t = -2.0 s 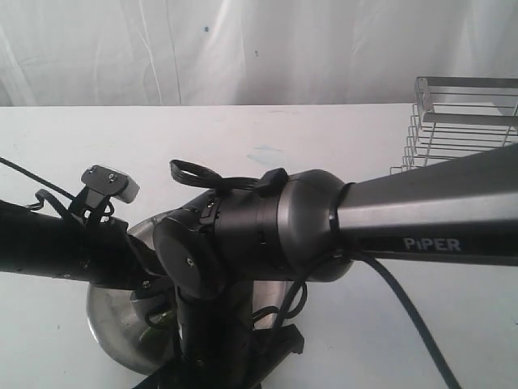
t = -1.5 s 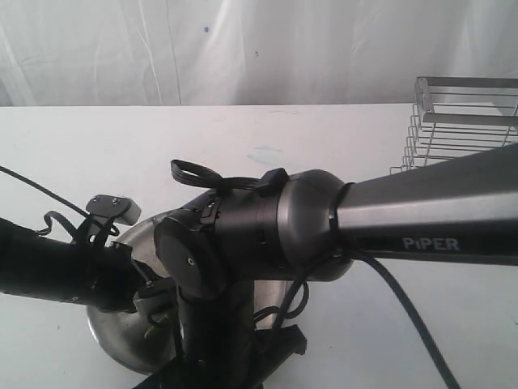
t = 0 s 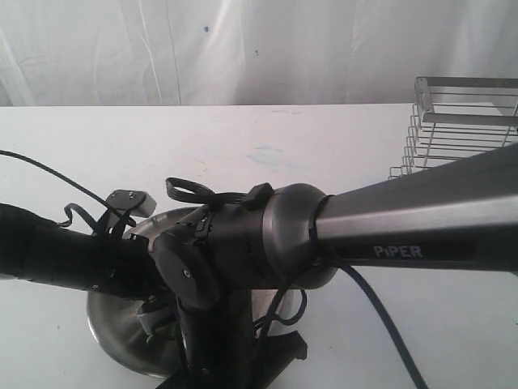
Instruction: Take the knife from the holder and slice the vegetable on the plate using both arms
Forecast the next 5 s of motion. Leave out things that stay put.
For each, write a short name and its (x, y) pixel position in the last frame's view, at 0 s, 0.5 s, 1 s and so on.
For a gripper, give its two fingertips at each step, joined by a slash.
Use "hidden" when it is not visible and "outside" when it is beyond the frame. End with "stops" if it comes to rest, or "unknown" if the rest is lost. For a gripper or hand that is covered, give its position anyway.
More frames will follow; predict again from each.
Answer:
knife with black handle: hidden hidden hidden hidden hidden (235, 247) (254, 234) (287, 212) (302, 198) (296, 197) (294, 199)
green vegetable with stem: (168, 330) (172, 333) (175, 336) (174, 336) (174, 334) (183, 334) (187, 334) (187, 332) (186, 320) (181, 294) (176, 281)
robot's left gripper: (190, 290)/(192, 290) (194, 298)/(196, 298) (194, 307)/(196, 307) (193, 267)/(195, 267) (163, 226)/(165, 227) (148, 184)/(151, 185) (162, 307)/(166, 320) (177, 316)/(188, 356) (183, 308)/(194, 345) (172, 262)/(185, 282) (173, 271)/(184, 292)
robot's right gripper: outside outside outside outside outside (222, 347)/(238, 338) (302, 258)/(317, 250) (316, 237)/(332, 230) (323, 261)/(339, 253) (316, 258)/(331, 250) (315, 259)/(330, 252)

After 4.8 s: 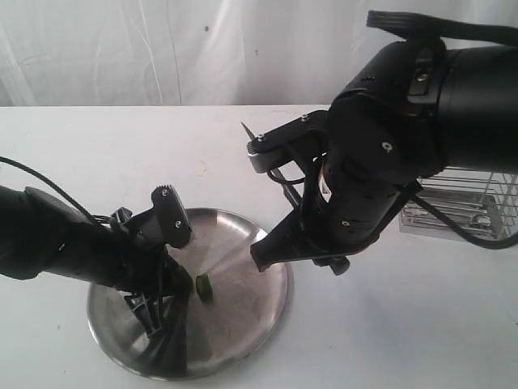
knife with black handle: (294, 199) (295, 199) (240, 284) (211, 295) (213, 301) (215, 301) (214, 304) (213, 307) (213, 309) (212, 307) (212, 304)
green vegetable with stem: (177, 281) (174, 280) (173, 280) (173, 280) (173, 280) (173, 280) (172, 283) (170, 286) (168, 287) (170, 285) (172, 283)
robot's left gripper: (173, 272)/(184, 293) (160, 244)/(188, 282) (113, 150)/(116, 152) (133, 178)/(136, 178) (151, 194)/(154, 194) (159, 227)/(162, 227) (174, 228)/(176, 228) (176, 256)/(178, 256) (175, 265)/(177, 265) (180, 221)/(181, 221) (171, 238)/(173, 238)
robot's right gripper: (313, 258)/(329, 251) (315, 260)/(330, 252) (270, 342)/(283, 331) (241, 350)/(253, 339) (241, 357)/(254, 346) (243, 361)/(255, 350) (242, 360)/(255, 350) (243, 362)/(256, 351) (242, 362)/(255, 351) (237, 357)/(250, 348) (236, 356)/(249, 347)

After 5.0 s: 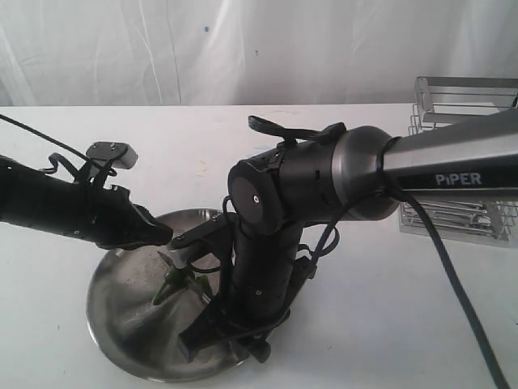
knife with black handle: (212, 304) (219, 316) (227, 328) (227, 319) (227, 317) (228, 318) (229, 317) (229, 317) (238, 328) (244, 334) (246, 336)
round steel plate: (188, 295) (191, 299) (193, 303) (195, 294) (195, 292) (199, 290) (204, 287) (206, 286) (215, 294) (221, 300) (223, 301)
green vegetable with stem: (172, 283) (176, 291) (180, 300) (186, 287) (188, 284) (191, 284) (192, 282) (192, 282) (199, 297) (206, 307) (215, 310)
green vegetable slice: (203, 287) (208, 292) (212, 297) (212, 287) (212, 284) (215, 283) (220, 279) (222, 278) (231, 288) (236, 293) (238, 294)
robot's left gripper: (171, 238)/(173, 238) (180, 269)/(182, 269) (188, 279)/(189, 279) (183, 284)/(185, 283) (186, 249)/(187, 248) (187, 270)/(189, 270) (195, 256)/(197, 256) (195, 261)/(197, 261) (206, 275)/(208, 275) (205, 278)/(207, 278) (216, 279)/(218, 279)
robot's right gripper: (236, 356)/(249, 347) (242, 364)/(255, 354) (259, 387)/(272, 378) (250, 378)/(264, 368) (249, 377)/(263, 367) (250, 377)/(263, 367) (250, 377)/(264, 368) (248, 374)/(261, 365) outside/(279, 385) outside outside

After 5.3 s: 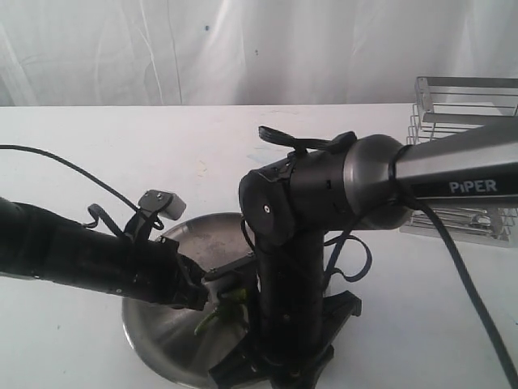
knife with black handle: (248, 337) (253, 339) (261, 342) (268, 350) (271, 351) (272, 350) (270, 350) (270, 350) (272, 350) (272, 351) (270, 355)
green vegetable with stem: (221, 311) (223, 314) (224, 318) (230, 320) (232, 320) (235, 318) (233, 320) (233, 320) (234, 320) (233, 320) (230, 323)
robot's left gripper: (227, 293)/(228, 293) (230, 287)/(232, 288) (227, 287)/(229, 288) (226, 287)/(228, 288) (235, 274)/(236, 275) (234, 301)/(236, 301) (240, 262)/(242, 263) (237, 275)/(238, 275) (231, 292)/(233, 292) (237, 272)/(239, 272) (236, 292)/(237, 292)

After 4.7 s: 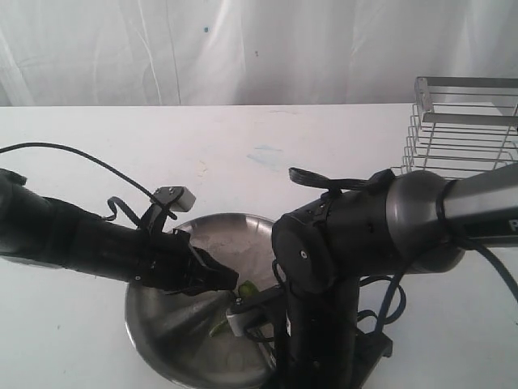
knife with black handle: (272, 352) (268, 357) (264, 363) (256, 360) (244, 353) (243, 354) (242, 355) (241, 357) hidden hidden (234, 325)
round steel plate: (227, 301) (227, 305) (227, 309) (227, 310) (227, 310) (227, 310) (227, 310) (226, 312) (226, 318) (227, 318) (221, 296)
green vegetable with stem: (232, 320) (229, 325) (225, 330) (219, 333) (213, 336) (212, 336) (211, 336) (208, 338) (206, 346) (204, 347) (201, 311)
robot's left gripper: (236, 285)/(238, 285) (233, 295)/(235, 295) (220, 235)/(222, 235) (212, 212)/(214, 212) (210, 217)/(212, 217) (223, 281)/(225, 282) (229, 301)/(231, 301) (224, 308)/(226, 308) (226, 315)/(227, 315) (235, 307)/(237, 307) (194, 225)/(196, 224)

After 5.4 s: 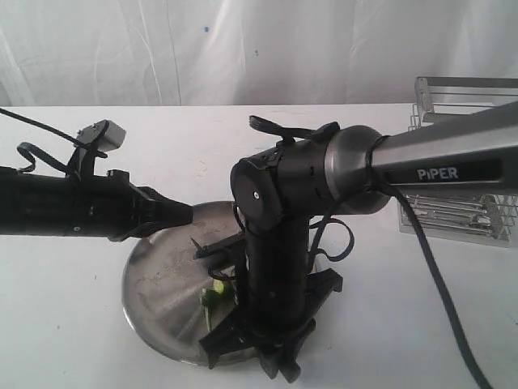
knife with black handle: (244, 307) (246, 308) (243, 311) (238, 320) (248, 324) (246, 324) (246, 324) (248, 325) (250, 327) (248, 326) (244, 326)
robot's left gripper: (192, 216)/(194, 216) (200, 219)/(202, 219) (195, 236)/(196, 236) (195, 236)/(197, 236) (195, 236)/(197, 236) (208, 263)/(210, 263) (221, 251)/(222, 251) (227, 285)/(229, 285) (236, 292)/(238, 292) (229, 295)/(231, 295) (231, 273)/(233, 273)
robot's right gripper: (267, 379)/(281, 369) (278, 386)/(292, 376) (267, 387)/(282, 378) outside/(281, 381) outside outside outside outside outside outside outside

